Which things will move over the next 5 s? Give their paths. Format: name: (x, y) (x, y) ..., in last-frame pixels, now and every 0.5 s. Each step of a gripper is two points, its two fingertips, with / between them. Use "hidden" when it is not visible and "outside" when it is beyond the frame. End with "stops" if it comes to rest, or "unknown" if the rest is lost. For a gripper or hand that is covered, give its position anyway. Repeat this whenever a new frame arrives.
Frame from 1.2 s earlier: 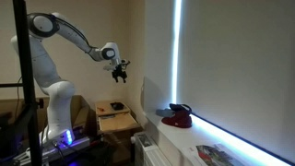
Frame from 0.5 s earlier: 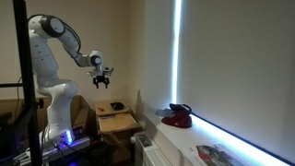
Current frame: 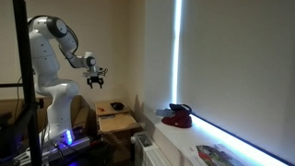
black robot gripper: (92, 89)/(101, 88) (91, 95)/(100, 94) (90, 101)/(100, 100) (91, 106)/(100, 105) (94, 108)/(103, 106) (97, 109)/(104, 108) (98, 110)/(103, 109) (99, 110)/(102, 110) (101, 110)/(102, 110) (104, 105)/(105, 105) (104, 99)/(106, 99)

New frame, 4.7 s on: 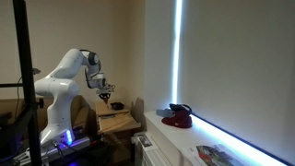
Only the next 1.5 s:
orange-handled scissors: (106, 102) (102, 116) (102, 118) (102, 119)

